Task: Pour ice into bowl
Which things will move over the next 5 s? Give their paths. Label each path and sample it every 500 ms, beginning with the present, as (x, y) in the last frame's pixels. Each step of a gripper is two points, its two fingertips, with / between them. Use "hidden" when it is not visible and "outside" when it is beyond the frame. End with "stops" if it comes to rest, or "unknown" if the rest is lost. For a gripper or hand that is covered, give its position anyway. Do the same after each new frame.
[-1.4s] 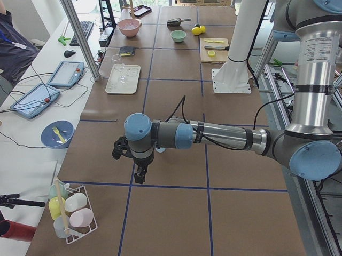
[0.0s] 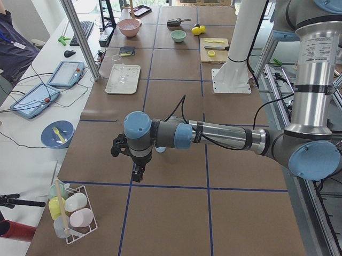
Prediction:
green bowl: (178, 36) (178, 36) (178, 36) (179, 36) (179, 36) (180, 36) (177, 40) (171, 49) (165, 58) (164, 64) (165, 70)
robot's right gripper: (168, 3)/outside (167, 8)/(165, 3) (169, 20)/(167, 15) (177, 29)/(176, 25) (179, 34)/(179, 31) (179, 34)/(179, 33) (177, 33)/(177, 33) (169, 35)/(169, 35) (166, 50)/(166, 50) (164, 69)/(164, 69) (167, 73)/(167, 73)

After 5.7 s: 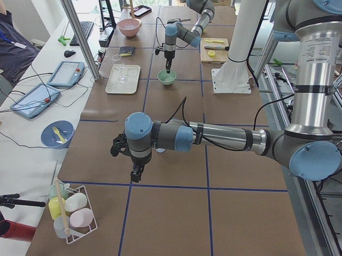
robot's left gripper: (139, 179)/(147, 160) (139, 179)/(147, 161) (137, 177)/(146, 159) (129, 163)/(140, 147) (113, 136)/(127, 125) (121, 136)/(134, 126) (127, 144)/(137, 132) (139, 145)/(151, 134) (148, 140)/(157, 127) (150, 139)/(156, 126) (153, 139)/(158, 126)
robot's right gripper: (168, 73)/(168, 73) (166, 72)/(167, 69) (161, 63)/(162, 57) (153, 40)/(153, 34) (152, 25)/(151, 19) (156, 18)/(154, 12) (160, 13)/(158, 7) stops

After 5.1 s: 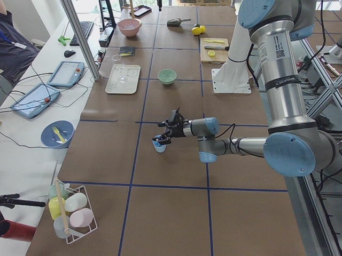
robot's left gripper: (154, 140)/(159, 127) (159, 144)/(162, 131) (161, 145)/(164, 132) (162, 148)/(164, 136) (162, 150)/(164, 137) (162, 150)/(165, 139) (159, 153)/(161, 141) (156, 153)/(159, 140) (154, 151)/(157, 139) (152, 153)/(154, 141) (151, 152)/(153, 141)

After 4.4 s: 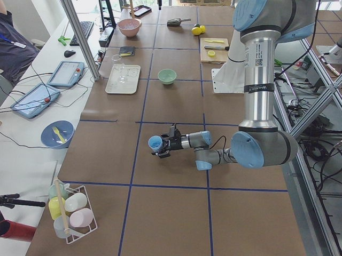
light blue cup: (156, 143) (155, 141) (155, 139) (153, 121) (150, 89) (151, 79) (154, 73) (156, 69) (158, 66) (160, 63) (162, 63)
robot's left gripper: (152, 153)/(154, 141) (151, 153)/(153, 141) (151, 145)/(153, 137) (147, 127)/(151, 120) (143, 93)/(148, 88) (143, 82)/(147, 79) (147, 74)/(151, 75) (151, 67)/(154, 72) (152, 60)/(154, 69) (155, 58)/(156, 68) (159, 60)/(159, 70)
robot's right gripper: (161, 9)/(159, 4) (161, 9)/(159, 4) (161, 9)/(159, 4) (163, 7)/(161, 2) (167, 3)/outside (170, 3)/outside (171, 3)/outside (172, 3)/outside stops

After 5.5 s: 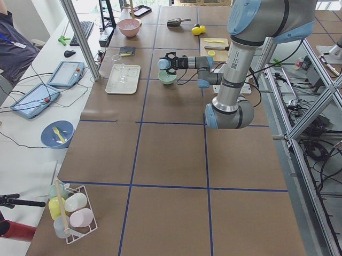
light blue cup: (164, 64) (156, 64) (148, 64) (135, 75) (134, 90) (137, 106) (139, 122) (145, 128) (151, 131) (155, 135) (157, 136)
robot's left gripper: (159, 59)/(160, 69) (157, 52)/(158, 62) (144, 59)/(148, 66) (129, 73)/(137, 76) (124, 92)/(134, 91) (134, 113)/(142, 109) (134, 131)/(140, 123) (142, 134)/(145, 125) (147, 138)/(150, 129) (151, 142)/(154, 133) (153, 143)/(155, 134)

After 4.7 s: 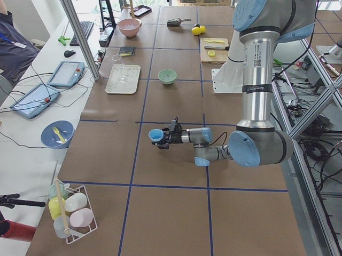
robot's left gripper: (152, 143)/(155, 134) (153, 143)/(156, 134) (154, 144)/(157, 132) (154, 138)/(158, 125) (152, 129)/(158, 117) (141, 133)/(150, 124) (131, 137)/(142, 129) (128, 157)/(137, 146) (135, 172)/(142, 156) (156, 184)/(160, 166) (157, 187)/(162, 169)
robot's right gripper: (169, 2)/outside (169, 2)/outside (169, 2)/outside (169, 2)/outside (169, 2)/outside (169, 2)/outside (169, 3)/outside (169, 3)/outside (169, 3)/outside (165, 8)/(163, 3) (166, 23)/(164, 18)

